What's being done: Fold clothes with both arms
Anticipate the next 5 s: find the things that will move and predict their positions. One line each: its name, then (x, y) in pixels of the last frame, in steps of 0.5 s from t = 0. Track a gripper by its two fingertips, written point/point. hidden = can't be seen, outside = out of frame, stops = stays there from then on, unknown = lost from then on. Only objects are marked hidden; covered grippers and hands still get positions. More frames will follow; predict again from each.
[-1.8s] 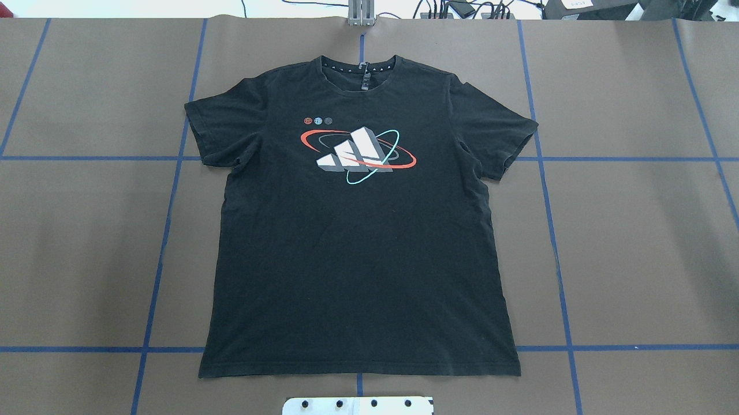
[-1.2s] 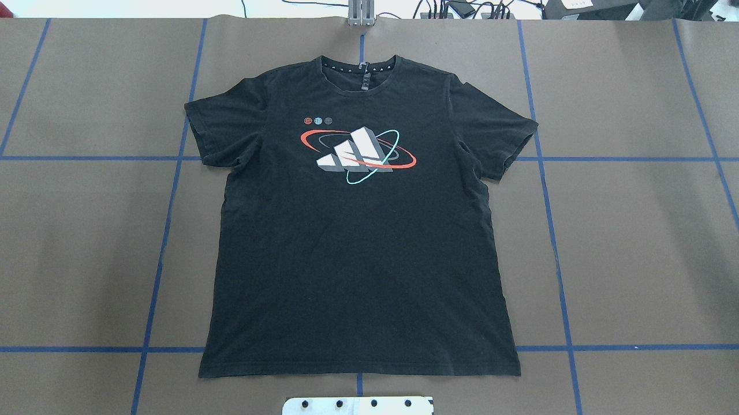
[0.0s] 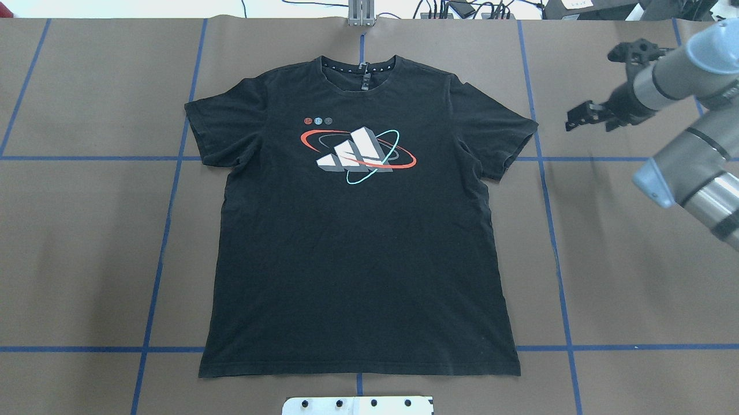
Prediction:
robot's left gripper: outside outside outside outside outside outside outside outside outside (100, 89)/(130, 93) (153, 89)/(183, 94)
robot's right gripper: (559, 124)/(595, 125) (520, 102)/(553, 110) (512, 116)/(543, 124) (511, 119)/(541, 127) (519, 123)/(528, 126) (513, 118)/(513, 118) (434, 105)/(435, 105) (413, 101)/(414, 101) (395, 89)/(421, 100) (415, 100)/(453, 117) (459, 133)/(497, 150)

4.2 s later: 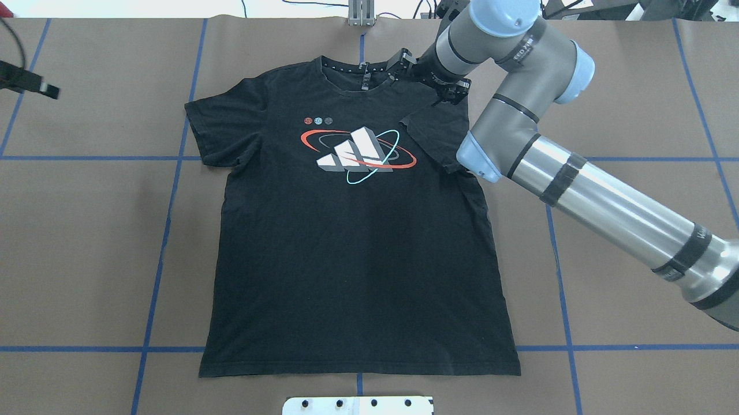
robot's left gripper: (30, 90)/(61, 95) (137, 86)/(168, 90) (161, 97)/(188, 103) (177, 106)/(195, 111) (183, 102)/(199, 107) (192, 102)/(197, 104) (213, 84)/(213, 84) (286, 116)/(286, 116) (298, 119)/(300, 118) (280, 106)/(313, 99) (237, 135)/(271, 128)
robot's right gripper: (394, 86)/(431, 103) (441, 119)/(479, 136) (469, 141)/(507, 158) (472, 145)/(510, 162) (470, 145)/(508, 162) (468, 144)/(507, 161) (469, 143)/(507, 160) (473, 147)/(511, 164) (475, 146)/(513, 163) (479, 143)/(517, 161) (501, 202)/(538, 228)

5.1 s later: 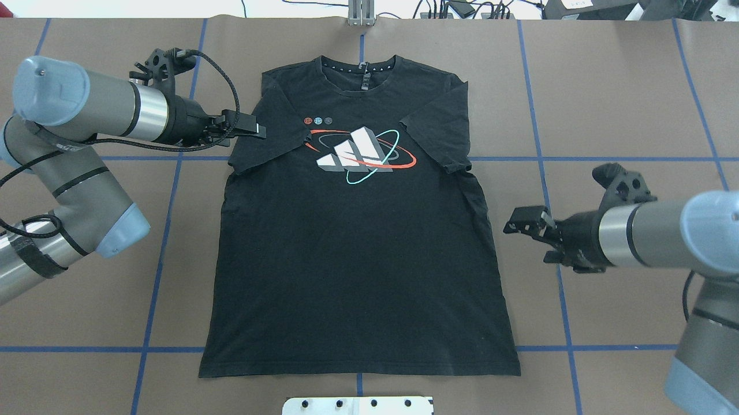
robot's left gripper: (234, 138)/(267, 131) (226, 145)/(259, 138) (222, 146)/(255, 139) (221, 147)/(254, 140) (221, 147)/(254, 140) stops
robot's right gripper: (504, 217)/(541, 243) (512, 321)/(552, 348) (507, 356)/(547, 379) (497, 359)/(536, 380) (497, 359)/(529, 376) (499, 360)/(518, 370) (509, 361)/(509, 361) (504, 357)/(529, 370) (499, 358)/(533, 375) (499, 361)/(531, 377) (501, 363)/(528, 376)

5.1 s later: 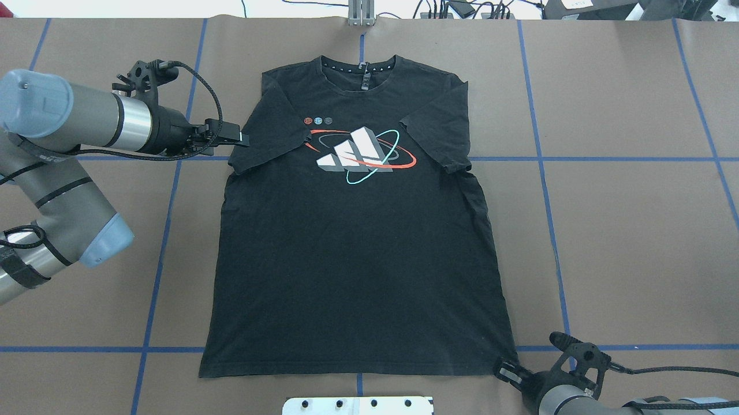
robot's left gripper: (216, 149)/(249, 142) (215, 150)/(248, 143) (214, 152)/(246, 142) (213, 212)/(245, 192) (196, 310)/(233, 287) (192, 381)/(233, 360) (194, 389)/(230, 369) (196, 385)/(227, 368) (209, 376)/(213, 374) (205, 371)/(205, 370) (213, 374)/(214, 374)
robot's right gripper: (501, 363)/(527, 376) (512, 369)/(514, 370) (512, 367)/(513, 367) (517, 360)/(517, 360) (516, 355)/(517, 355) (514, 356)/(515, 356) (516, 356)/(517, 356) (517, 356)/(517, 356) (517, 356)/(517, 356) (517, 355)/(517, 356) (533, 361)/(533, 362)

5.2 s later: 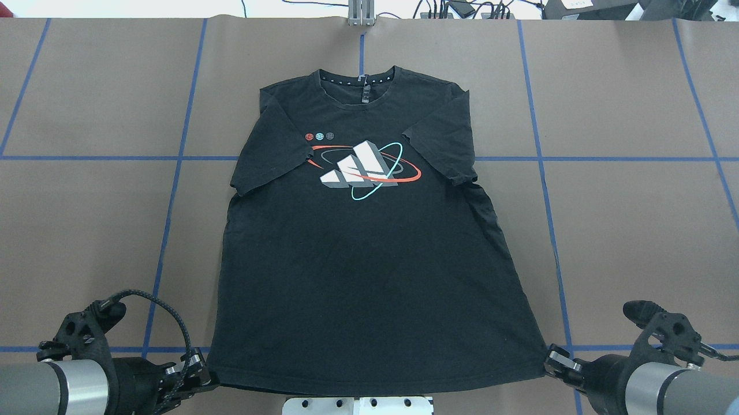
black printed T-shirt: (368, 241) (369, 239) (367, 202) (368, 179) (367, 167) (364, 160) (359, 156) (353, 154) stops
robot's left gripper: (216, 377)/(216, 377) (220, 354)/(221, 353) (228, 258)/(229, 257) (215, 188)/(215, 187) (218, 131)/(218, 131) (222, 109)/(223, 108) (227, 104)/(227, 103) (223, 106)/(223, 105) (219, 108)/(220, 107) (203, 102)/(215, 92) (198, 99)/(212, 87)
robot's right gripper: (545, 366)/(545, 367) (551, 350)/(552, 350) (524, 259)/(525, 259) (535, 173)/(535, 174) (532, 131)/(532, 131) (514, 114)/(514, 115) (501, 107)/(502, 108) (489, 101)/(490, 101) (477, 94)/(478, 95) (464, 87)/(475, 93) (461, 115)/(486, 134)

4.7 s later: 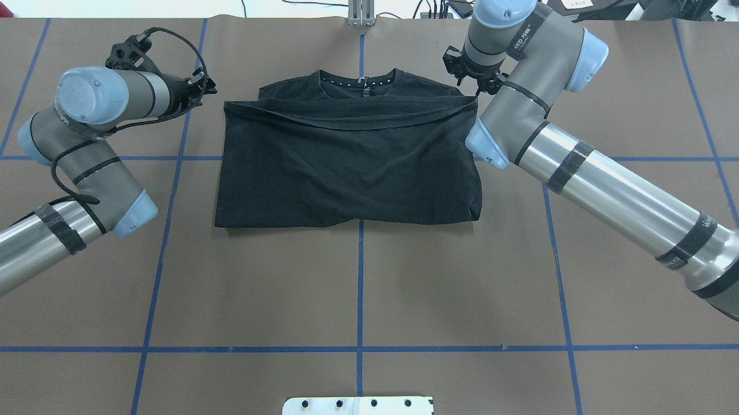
black printed T-shirt: (349, 152) (349, 152) (349, 152) (349, 152) (349, 153) (353, 156) (405, 209) (436, 266) (439, 274) stops
robot's left gripper: (200, 99)/(213, 88) (197, 100)/(212, 87) (196, 100)/(211, 89) (195, 100)/(210, 88) (194, 99)/(209, 88) (193, 100)/(208, 88) (198, 96)/(214, 84) (221, 99)/(237, 86) (242, 151)/(259, 136) (254, 231)/(275, 217) (262, 250)/(282, 237)
robot's right gripper: (457, 84)/(476, 95) (469, 143)/(495, 163) (473, 187)/(496, 209) (471, 189)/(490, 213) (469, 193)/(481, 210) (481, 206)/(482, 207) (531, 290)/(531, 290) outside (507, 362)/(541, 393) (470, 265)/(508, 305) (447, 234)/(485, 273)

